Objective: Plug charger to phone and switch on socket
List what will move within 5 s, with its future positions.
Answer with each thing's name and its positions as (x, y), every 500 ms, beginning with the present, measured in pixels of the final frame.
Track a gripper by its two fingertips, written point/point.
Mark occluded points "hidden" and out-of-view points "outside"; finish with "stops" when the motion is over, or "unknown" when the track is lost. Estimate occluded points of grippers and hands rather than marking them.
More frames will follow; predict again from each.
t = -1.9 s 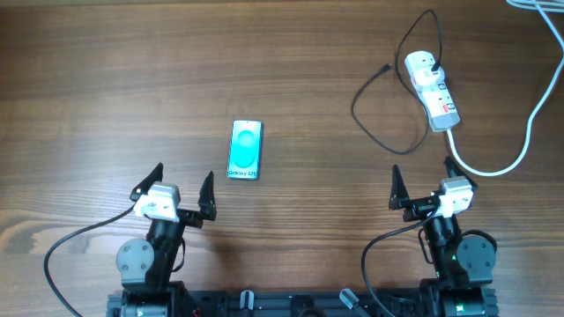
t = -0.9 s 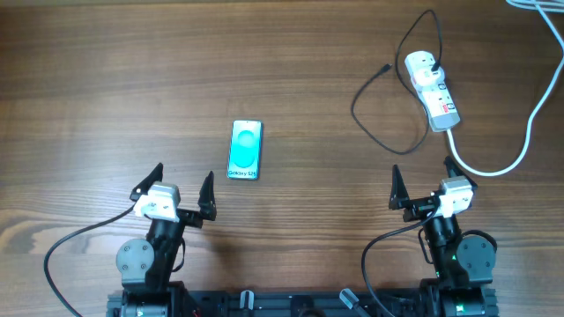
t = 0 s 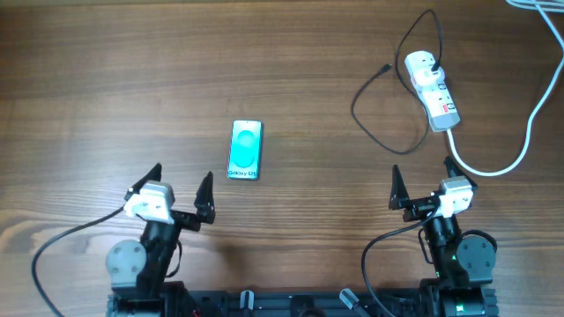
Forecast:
robot's left gripper: (162, 165)/(209, 173) (150, 137)/(200, 142) (197, 122)/(241, 124) (219, 137)/(259, 141) (223, 141)/(262, 146) (226, 149)/(264, 153) (229, 151)/(258, 147) (224, 150)/(262, 148) (226, 147)/(257, 147) (225, 148)/(263, 144) (221, 152)/(259, 148)

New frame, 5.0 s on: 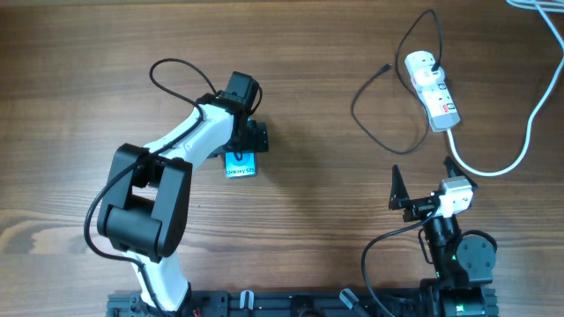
robot's left gripper: (221, 152)/(259, 148) (226, 152)/(250, 149) (228, 157)/(252, 154) (231, 152)/(254, 149) (234, 144)/(257, 140) (236, 148)/(262, 143) (231, 149)/(264, 144) (236, 152)/(266, 149) (240, 153)/(263, 150) (233, 156)/(255, 151) (231, 153)/(254, 148)

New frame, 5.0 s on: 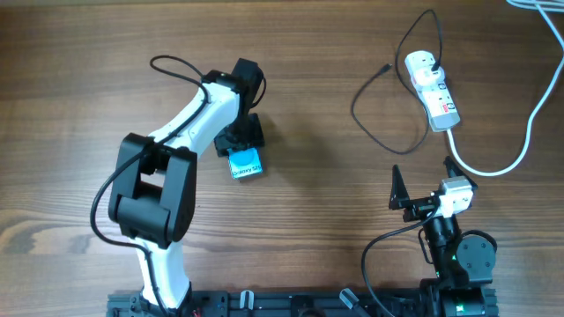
Galaxy S25 phone with blue screen: (241, 148) (241, 120) (256, 115) (267, 110) (275, 109) (282, 109) (298, 111) (308, 116) (308, 117) (308, 119) (313, 127)
robot's left gripper: (231, 153)/(254, 148) (230, 127)/(256, 120) (247, 125)/(270, 112) (263, 122)/(282, 103) (270, 121)/(288, 101) (279, 121)/(298, 102) (294, 124)/(314, 105) (305, 130)/(326, 112) (305, 130)/(326, 113) (303, 131)/(327, 111) (266, 114)/(300, 82)
robot's right gripper: (396, 166)/(445, 158) (396, 166)/(445, 158) (396, 166)/(445, 158) (392, 166)/(402, 169) (370, 168)/(382, 167) (308, 137)/(326, 127) (299, 127)/(318, 121) (304, 123)/(315, 120) (308, 121)/(314, 120) (312, 121)/(313, 120) (317, 129)/(318, 129)

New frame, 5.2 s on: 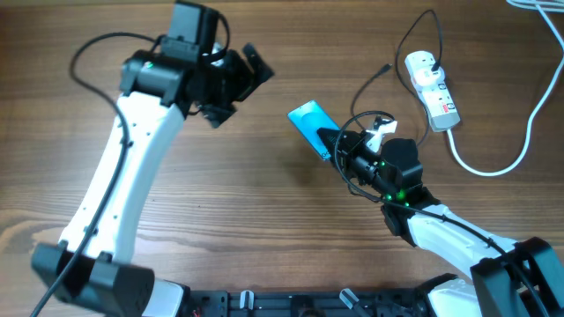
Galaxy S25 phone with blue screen: (315, 130) (304, 133) (300, 131) (301, 129) (304, 122) (296, 117) (270, 121) (271, 132) stops
robot's left gripper: (237, 106)/(272, 74) (229, 118)/(265, 87) (280, 133)/(304, 112) (298, 136)/(311, 121) (308, 121)/(309, 119) (298, 114)/(298, 113) (268, 120)/(268, 119) (270, 128)/(271, 127) stops
robot's right gripper: (320, 132)/(320, 133) (306, 133)/(305, 134) (307, 131)/(306, 133) (308, 130)/(307, 132) (312, 125)/(311, 126) (311, 124)/(306, 137) (313, 135)/(319, 151) (325, 102)/(350, 115) (372, 64)/(398, 78) (365, 66)/(386, 76) (368, 65)/(387, 74)

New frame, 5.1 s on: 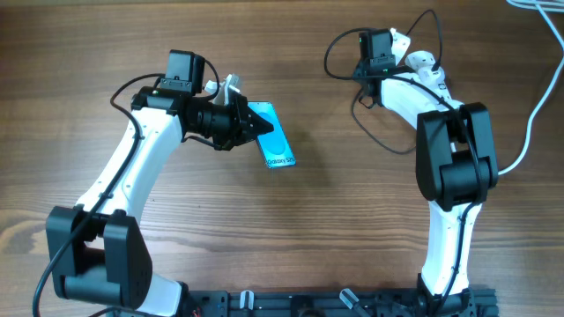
Galaxy S25 phone with blue screen: (271, 135) (271, 136) (271, 136) (271, 136) (271, 135) (274, 126) (280, 98) (291, 73) (302, 77) (303, 79) (306, 82)
black charger cable: (397, 82) (395, 84) (393, 92) (393, 92) (389, 95) (383, 103) (383, 113) (381, 111) (379, 105) stops
robot's left gripper: (270, 130)/(271, 130) (270, 131)/(270, 131) (270, 132)/(270, 131) (270, 132)/(270, 131) (270, 132)/(270, 131) (271, 124)/(271, 123) (282, 96)/(282, 96) (290, 63)/(290, 63) (305, 73)/(305, 73) (305, 73)/(305, 73) (308, 77)/(308, 77)
robot's right gripper: (371, 66)/(385, 73) (362, 80)/(362, 80) (336, 123)/(350, 124) (330, 118)/(361, 120) (343, 116)/(344, 116) (326, 147)/(327, 147) (334, 158)/(334, 158) (325, 148)/(325, 148) (320, 136)/(320, 136) (320, 137)/(320, 137) (315, 141)/(315, 141)

